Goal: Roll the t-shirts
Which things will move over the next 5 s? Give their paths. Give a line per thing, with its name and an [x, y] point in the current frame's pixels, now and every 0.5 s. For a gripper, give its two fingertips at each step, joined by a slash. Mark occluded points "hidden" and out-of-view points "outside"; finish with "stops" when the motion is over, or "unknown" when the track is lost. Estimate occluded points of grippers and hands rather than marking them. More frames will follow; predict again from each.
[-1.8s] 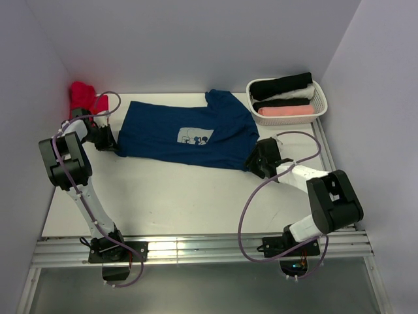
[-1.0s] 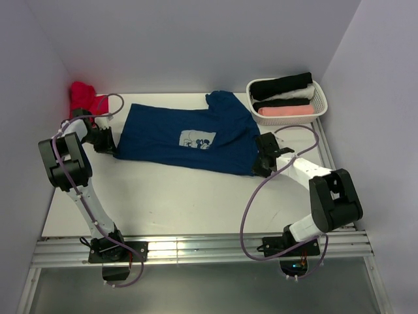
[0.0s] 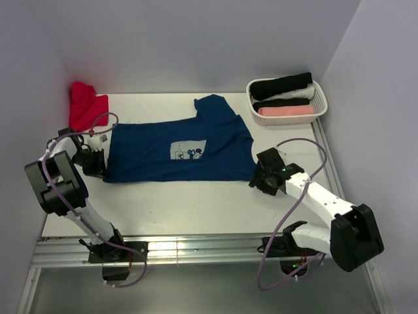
navy blue printed t-shirt: [187, 146] [187, 146] [187, 146] [187, 152] [187, 161] [187, 165] stops
robot's left gripper: [108, 177]/[108, 177] [108, 178]/[108, 178] [108, 178]/[108, 178] [107, 180]/[107, 180] [104, 191]/[104, 191] [94, 183]/[105, 183] [90, 169]/[101, 170] [92, 169]/[103, 170] stops
robot's right gripper: [252, 186]/[263, 191] [249, 178]/[259, 184] [254, 177]/[255, 178] [256, 186]/[256, 186] [257, 204]/[257, 204] [251, 188]/[259, 191] [222, 152]/[227, 154] [217, 157]/[223, 158] [217, 157]/[220, 158] [218, 158]/[218, 158] [216, 158]/[216, 158]

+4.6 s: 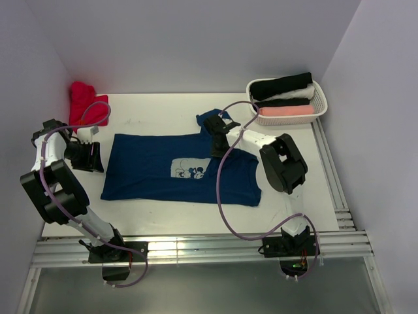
robot's left gripper: [94, 170]/[103, 170] [94, 171]/[103, 171] [95, 171]/[104, 171] [97, 167]/[107, 166] [112, 137]/[122, 138] [112, 138]/[122, 138] [114, 137]/[123, 137] [116, 137]/[124, 137] [121, 137]/[121, 137] [122, 132]/[122, 132] [114, 132]/[114, 132]
robot's right gripper: [218, 158]/[218, 158] [216, 158]/[216, 158] [212, 155]/[213, 155] [208, 152]/[216, 153] [219, 114]/[227, 117] [223, 113]/[232, 118] [221, 110]/[230, 114] [222, 115]/[223, 115] [226, 117]/[226, 117] [230, 110]/[230, 110] [238, 122]/[238, 122]

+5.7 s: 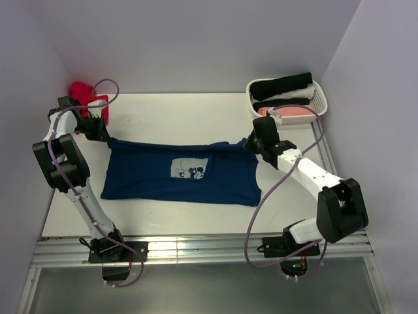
robot's left gripper: [111, 141]/[111, 141] [110, 139]/[110, 139] [109, 148]/[109, 148] [111, 161]/[111, 161] [107, 161]/[111, 162] [95, 152]/[102, 153] stops
robot's right gripper: [247, 143]/[247, 143] [248, 144]/[248, 144] [249, 158]/[249, 158] [250, 171]/[250, 171] [246, 176]/[248, 177] [243, 168]/[250, 172] [227, 154]/[235, 157] [226, 159]/[226, 159] [214, 172]/[214, 172] [209, 186]/[218, 188] [230, 163]/[238, 165]

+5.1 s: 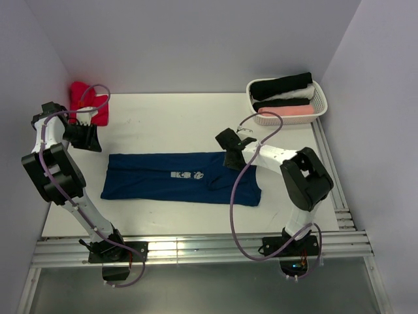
robot's right gripper: [231, 165]/[238, 167] [237, 171]/[242, 173] [240, 172]/[240, 172] [235, 171]/[242, 173] [239, 172]/[239, 172] [242, 177]/[242, 177] [241, 196]/[241, 196] [240, 189]/[246, 191] [250, 156]/[258, 160] [247, 151]/[249, 152] [247, 149]/[252, 152]

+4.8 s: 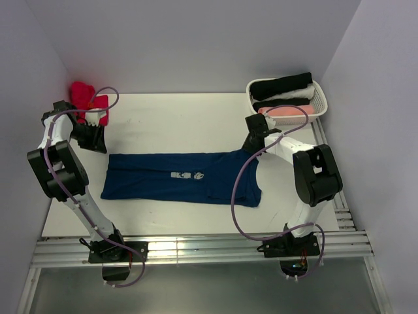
navy blue printed t-shirt: [184, 177] [184, 177] [184, 177] [184, 177] [184, 177] [185, 176] [185, 176] [185, 176] [185, 176] [206, 175] [225, 176]
robot's left gripper: [101, 151]/[107, 152] [101, 150]/[107, 151] [102, 152]/[109, 153] [104, 151]/[110, 152] [104, 151]/[110, 152] [105, 151]/[110, 152] [106, 150]/[112, 151] [104, 142]/[110, 143] [103, 141]/[110, 143] [105, 143]/[111, 145] [111, 148]/[118, 149]
robot's right gripper: [247, 149]/[251, 152] [250, 150]/[250, 150] [254, 144]/[258, 146] [246, 148]/[250, 151] [249, 147]/[249, 147] [255, 146]/[255, 146] [253, 147]/[263, 153] [245, 171]/[259, 176] [250, 176]/[250, 176] [269, 173]/[269, 173] [297, 176]/[302, 179]

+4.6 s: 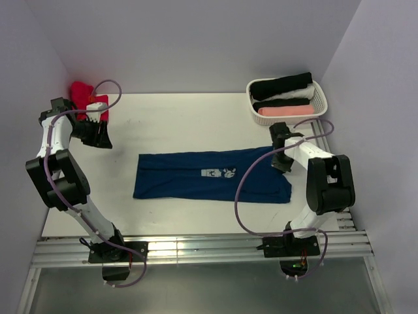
navy blue printed t-shirt: [214, 175] [230, 176] stops
robot's left gripper: [106, 145]/[112, 146] [119, 150]/[126, 152] [145, 151]/[150, 152] [153, 152]/[158, 152] [158, 153]/[161, 153] [162, 153]/[162, 153] [163, 152]/[163, 152] [163, 152]/[163, 152] [160, 149]/[166, 148] [149, 144]/[156, 143] [155, 158]/[160, 155]
robot's right gripper: [283, 173]/[283, 173] [288, 170]/[296, 174] [220, 151]/[227, 154] [167, 150]/[173, 151] [158, 156]/[165, 157] [161, 160]/[163, 160] [162, 164]/[162, 164] [156, 169]/[160, 169] [154, 170]/[160, 170] [153, 158]/[161, 159] [153, 181]/[160, 181]

